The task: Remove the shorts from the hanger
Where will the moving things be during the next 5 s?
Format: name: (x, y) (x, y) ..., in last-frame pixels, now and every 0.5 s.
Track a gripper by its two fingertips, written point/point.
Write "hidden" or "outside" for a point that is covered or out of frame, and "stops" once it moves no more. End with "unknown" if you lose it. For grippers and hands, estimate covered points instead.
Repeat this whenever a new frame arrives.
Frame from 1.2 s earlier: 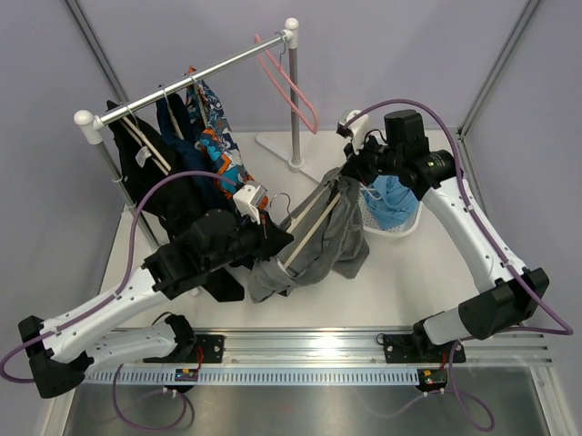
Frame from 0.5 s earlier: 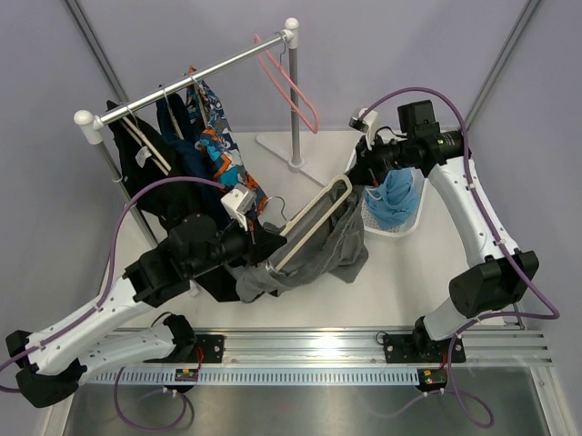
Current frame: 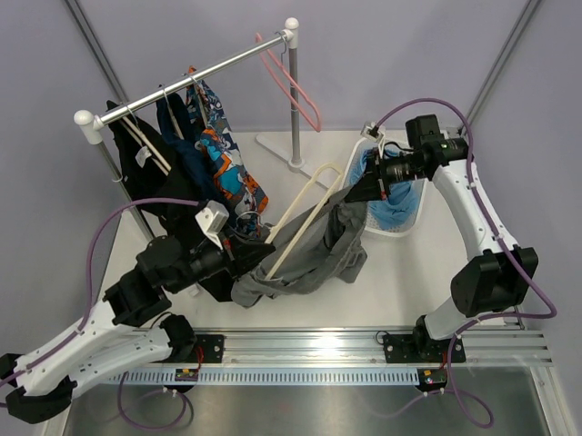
gray shorts: (309, 252) (309, 259) (306, 266) (303, 272) (302, 272) (301, 271) (303, 278) stops
cream hanger: (302, 221) (312, 207) (304, 221) (307, 254) (309, 258) (314, 251) (332, 199) (311, 173) (270, 96) (249, 88) (251, 89)
robot's left gripper: (273, 246)/(274, 247) (291, 229)/(292, 229) (284, 236)/(285, 237) (288, 268)/(288, 268) (290, 266)/(290, 267) (285, 263)/(287, 266) (272, 264)/(279, 271) (262, 254)/(275, 266) stops
robot's right gripper: (347, 197)/(347, 197) (346, 215)/(348, 212) (387, 196)/(402, 173) (337, 232)/(324, 197) (334, 249)/(326, 234) (337, 234)/(337, 234) (377, 188)/(377, 188) (343, 181)/(343, 181) (289, 114)/(289, 114) (266, 111)/(266, 111) (260, 114)/(267, 110)

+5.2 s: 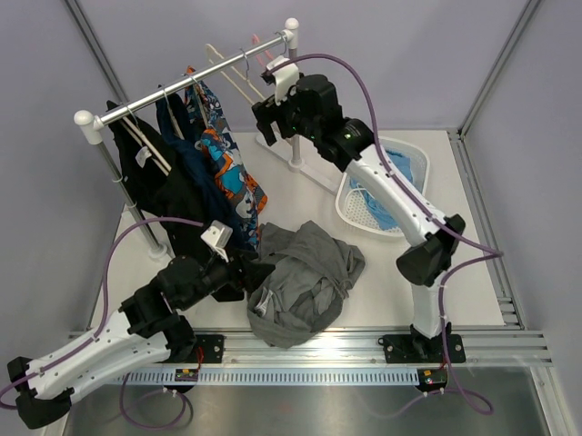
gray shorts: (302, 282) (302, 282) (301, 283) (331, 231) (383, 170) (419, 119) (450, 106) (416, 136) (387, 170) (382, 187) (382, 187)
robot's left gripper: (258, 254)/(274, 264) (247, 256)/(264, 266) (244, 257)/(261, 267) (240, 258)/(257, 267) (235, 257)/(252, 267) (237, 257)/(254, 267) (237, 256)/(255, 266) (239, 255)/(257, 265) (238, 254)/(256, 264) (240, 253)/(260, 265) (238, 252)/(263, 266)
robot's right gripper: (258, 125)/(284, 106) (315, 248)/(316, 213) (303, 261)/(316, 242) (330, 197)/(330, 197) (431, 70)/(431, 70) (460, 17)/(460, 17) outside (426, 52)/(426, 52) (407, 153)/(407, 153) (405, 180)/(420, 180) (435, 143)/(470, 138)

